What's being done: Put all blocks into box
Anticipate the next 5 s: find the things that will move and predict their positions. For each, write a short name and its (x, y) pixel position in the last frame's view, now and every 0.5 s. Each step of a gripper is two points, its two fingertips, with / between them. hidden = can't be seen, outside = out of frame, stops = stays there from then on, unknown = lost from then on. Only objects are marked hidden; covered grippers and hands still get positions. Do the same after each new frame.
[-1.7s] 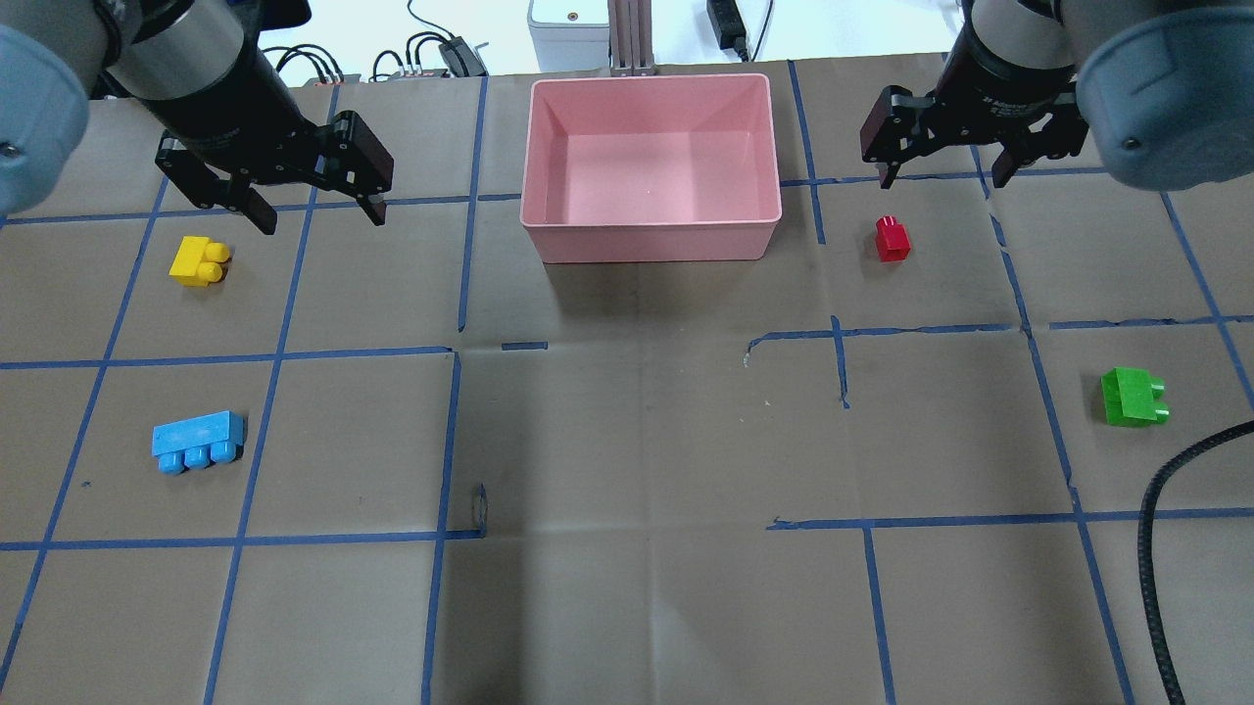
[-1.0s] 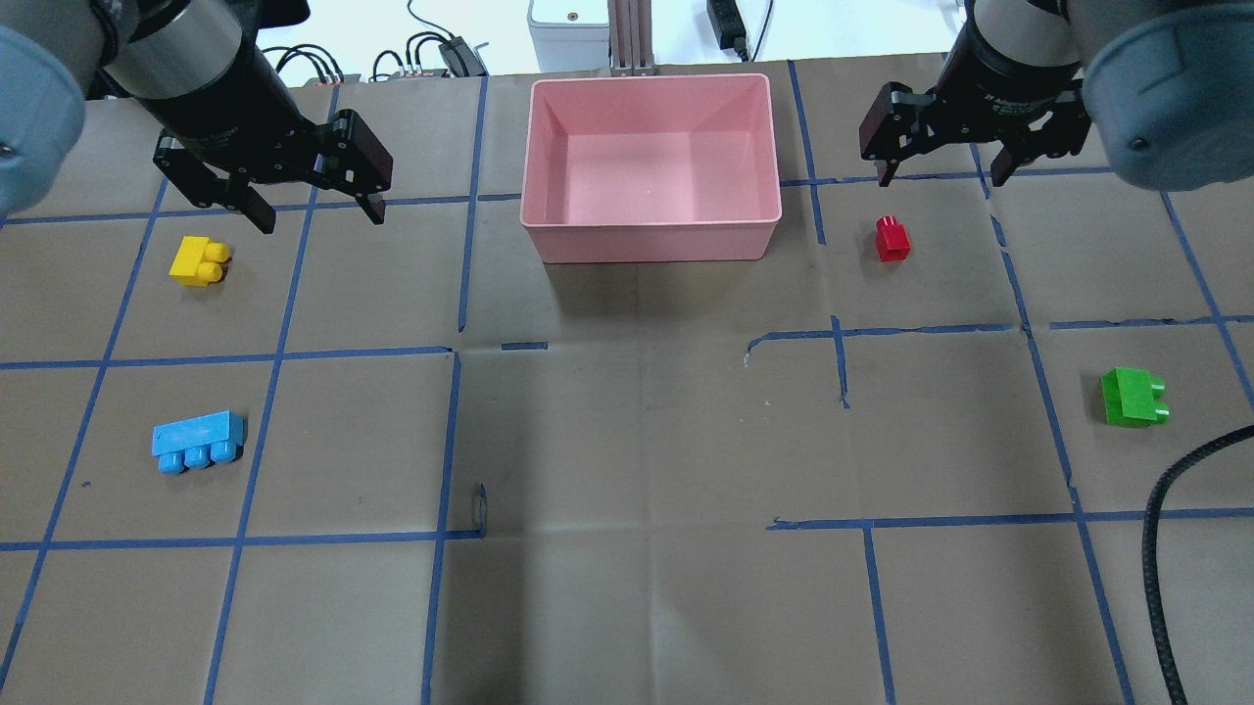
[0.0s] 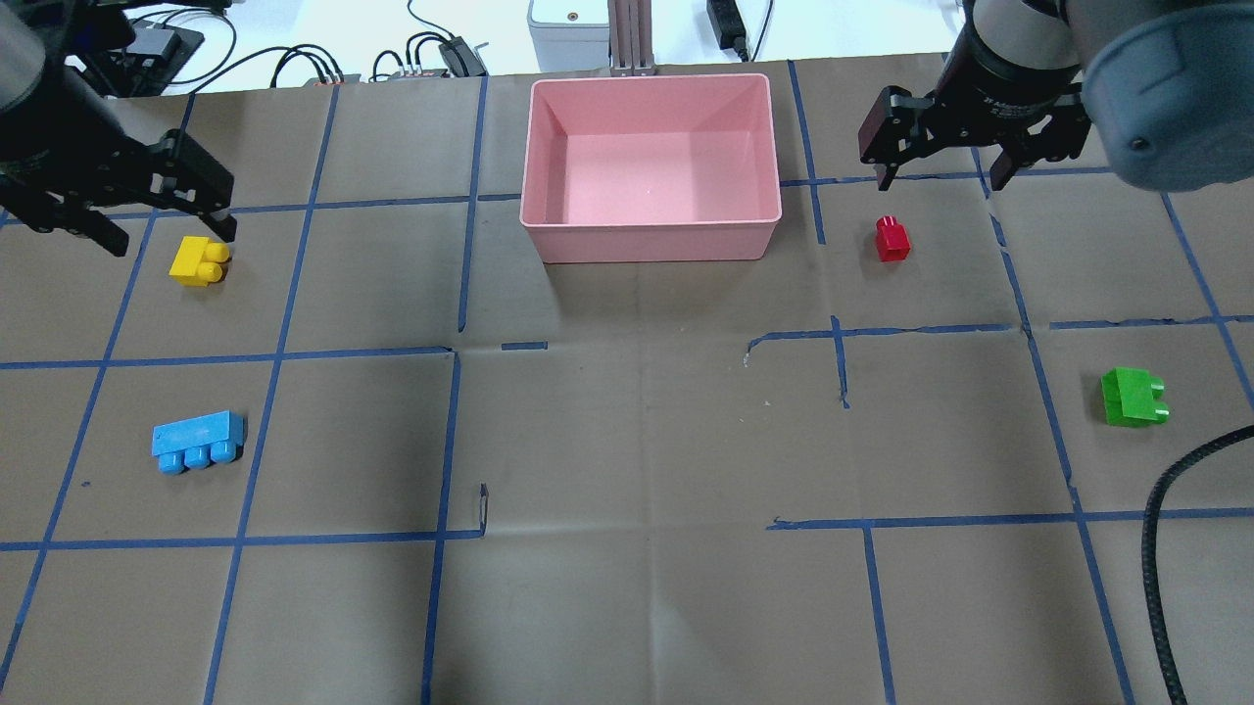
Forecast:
robot's left gripper: (133, 251)/(233, 237) (25, 351)/(116, 336) (24, 395)/(103, 393) (53, 374)/(98, 416) (92, 350)/(82, 426) (116, 350)/(87, 428) (156, 371)/(132, 444) (183, 393)/(171, 464) (200, 393)/(193, 461) (211, 400)/(205, 467) (216, 411)/(208, 477)
robot's right gripper: (884, 183)/(987, 184) (883, 186)/(986, 186) (879, 207)/(980, 208) (876, 225)/(975, 225) (901, 220)/(999, 210) (1023, 209)/(1124, 199) (1149, 220)/(1252, 212) (1164, 249)/outside (1166, 292)/outside (1163, 311)/(1249, 307) (1149, 320)/(1230, 317)

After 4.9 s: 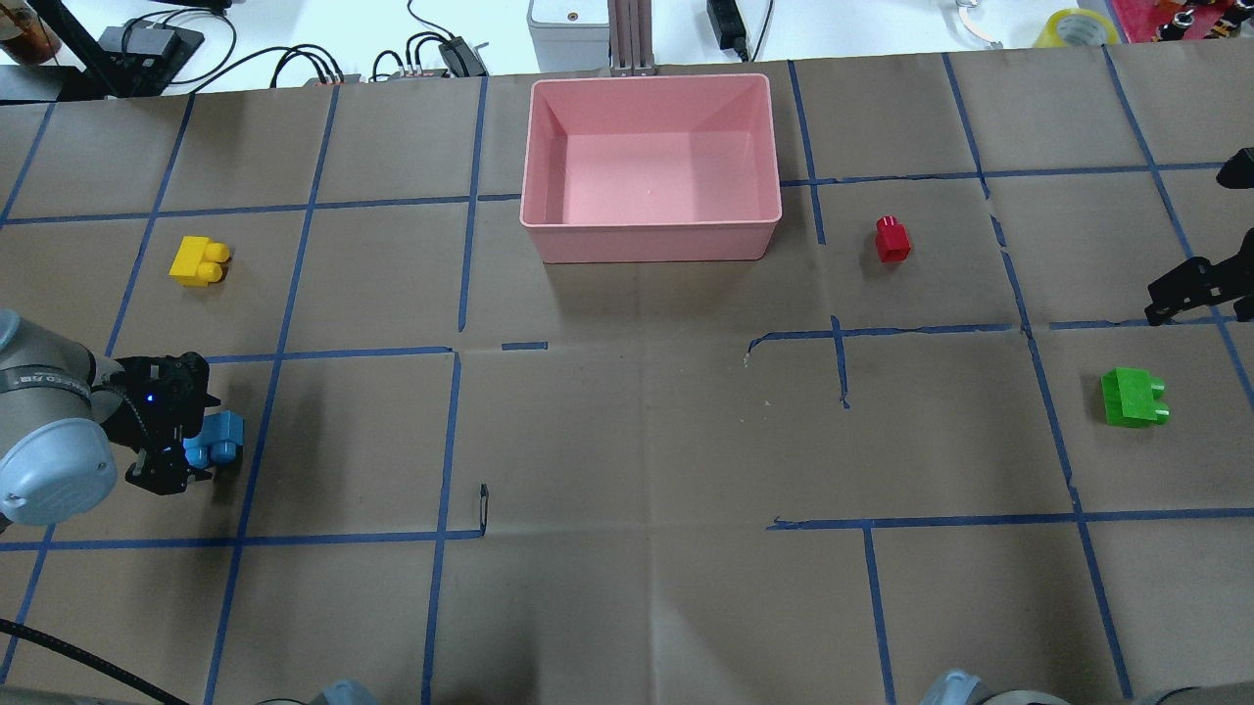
blue block: (198, 441) (199, 443) (197, 443) (187, 436) (170, 416) (122, 328) (90, 242) (231, 161) (404, 98) (545, 102) (574, 142)
green block: (1134, 396) (1134, 396) (1134, 396) (1134, 396) (1134, 396) (1134, 396) (1136, 396) (1160, 393) (1195, 353) (1205, 263) (1155, 156)
robot's left gripper: (216, 409)/(208, 475) (214, 416)/(205, 483) (219, 423)/(210, 487) (218, 427)/(210, 472) (185, 399)/(179, 445) (97, 320)/(94, 369) (102, 224)/(111, 267) (236, 140)/(270, 159) (406, 73)/(452, 74) (544, 101)/(592, 97) (560, 135)/(604, 134)
robot's right gripper: (1153, 318)/(1236, 315) (1130, 342)/(1209, 340) (1120, 377)/(1196, 377) (1115, 388)/(1189, 389) (1112, 390)/(1183, 386) (1108, 394)/(1178, 388) (1109, 400)/(1175, 390) (1133, 405)/(1179, 396) (1178, 372)/(1226, 361) (1193, 264)/(1243, 245) (1131, 165)/(1179, 142)

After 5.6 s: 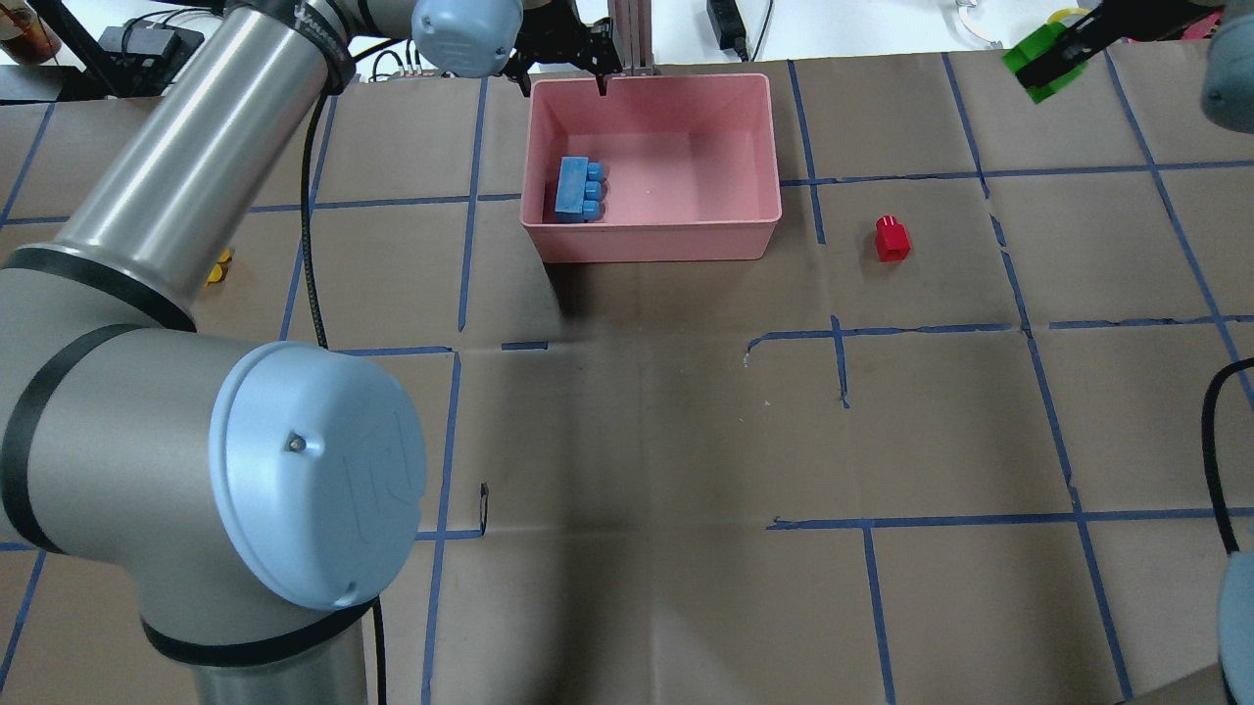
green block: (1044, 61) (868, 31) (695, 47) (632, 61) (631, 121) (637, 180) stops
yellow block: (198, 260) (198, 260) (198, 260) (198, 260) (198, 260) (198, 260) (198, 260) (198, 260) (167, 232) (242, 176) (379, 112)
robot's left gripper: (526, 91)/(595, 89) (358, 38)/(441, 28) (155, 82)/(236, 72) (46, 165)/(118, 156) (96, 217)/(157, 207) (165, 245)/(223, 236) (181, 262)/(237, 256) (188, 267)/(228, 265) (163, 245)/(202, 245) (143, 152)/(187, 153) (324, 95)/(371, 88)
robot's right gripper: (1019, 77)/(1062, 45) (843, 43)/(886, 16) (668, 55)/(712, 39) (609, 71)/(651, 55) (603, 92)/(666, 66) (709, 97)/(776, 76) (828, 161)/(898, 148) (839, 198)/(907, 190) (865, 223)/(932, 216) (872, 236)/(938, 229) (868, 256)/(928, 250)

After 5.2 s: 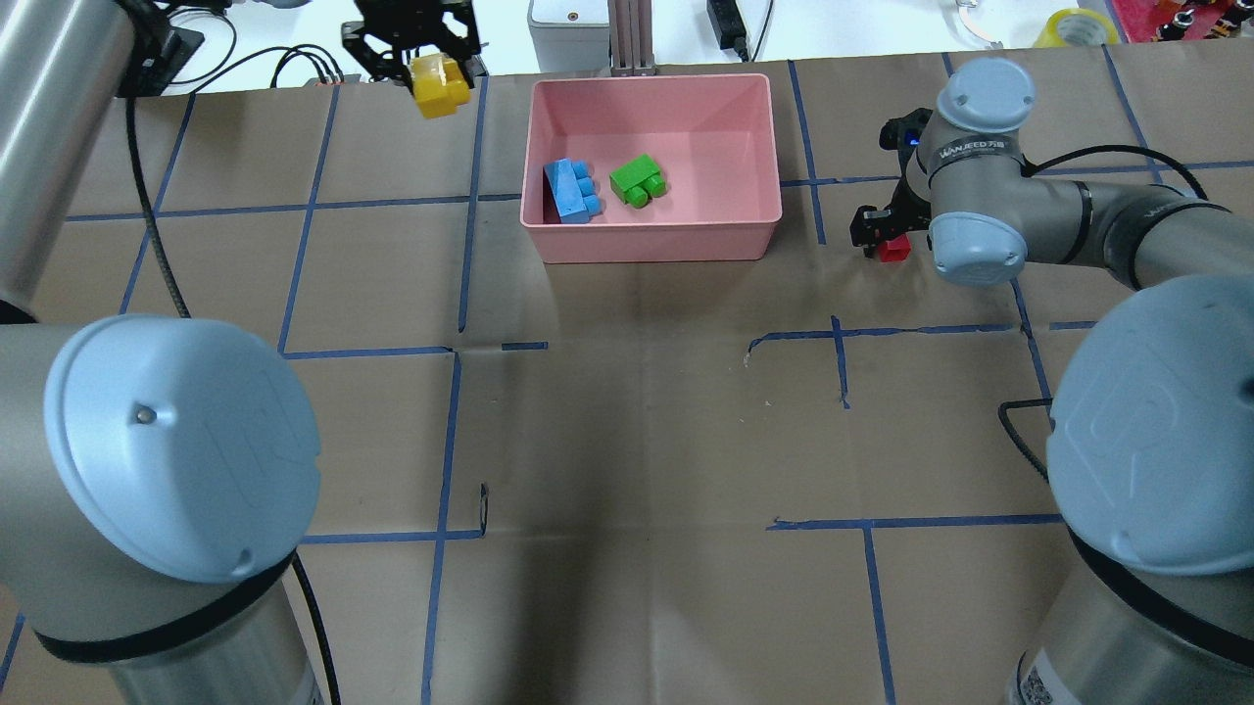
yellow block: (439, 84) (568, 127) (567, 169) (570, 186) stops
red block: (891, 239) (893, 241) (901, 234) (906, 189) (820, 94) (718, 50) (653, 63) (680, 119) (735, 210) stops
robot's left gripper: (421, 98)/(467, 85) (552, 137)/(594, 123) (556, 145)/(607, 129) (499, 100)/(570, 82) (328, 109)/(412, 99) (219, 192)/(309, 185) (268, 191)/(363, 187) (287, 199)/(383, 198) (278, 208)/(375, 207) stops
robot's right gripper: (870, 252)/(928, 246) (878, 247)/(918, 243) (888, 241)/(912, 238) (893, 202)/(919, 199) (836, 100)/(858, 88) (698, 69)/(716, 53) (646, 84)/(662, 68) (644, 98)/(669, 73) (642, 118)/(684, 79) (687, 124)/(734, 88) (762, 145)/(825, 115)

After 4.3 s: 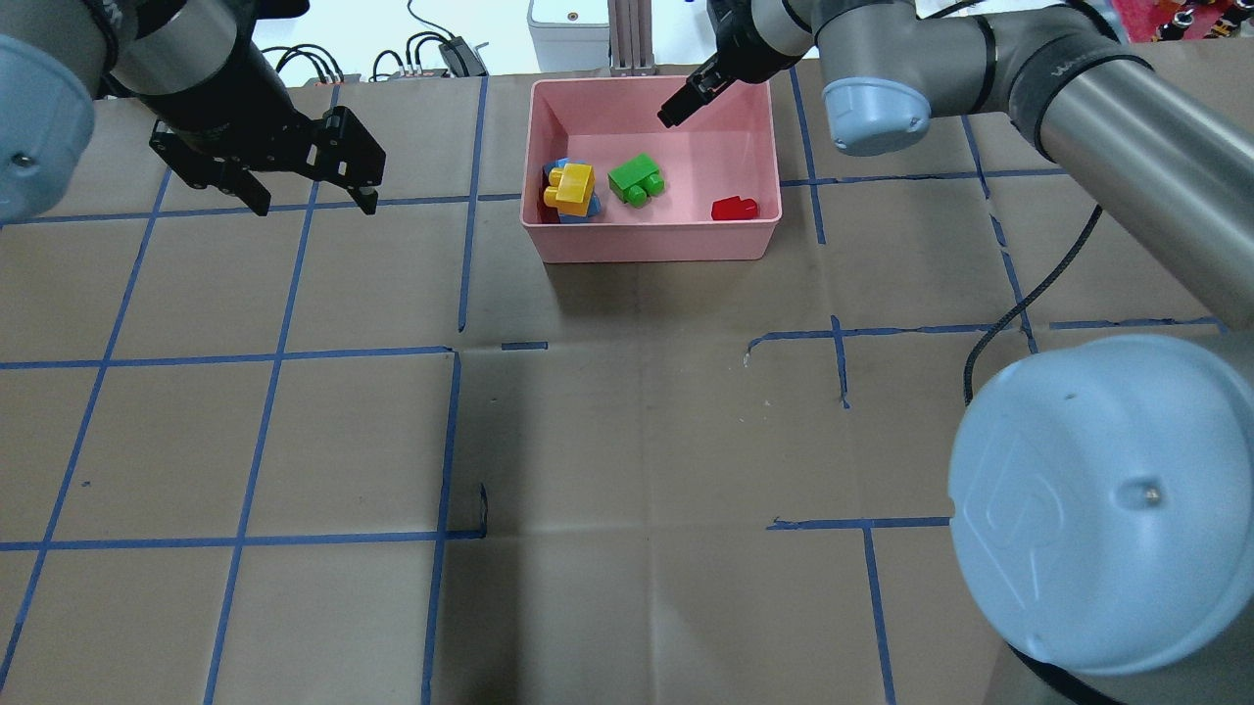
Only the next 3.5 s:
robot's right gripper: (666, 120)/(710, 83) (742, 138)/(798, 105) (803, 175)/(890, 160) (840, 305)/(944, 303) (869, 326)/(976, 326) (868, 305)/(976, 306) stops

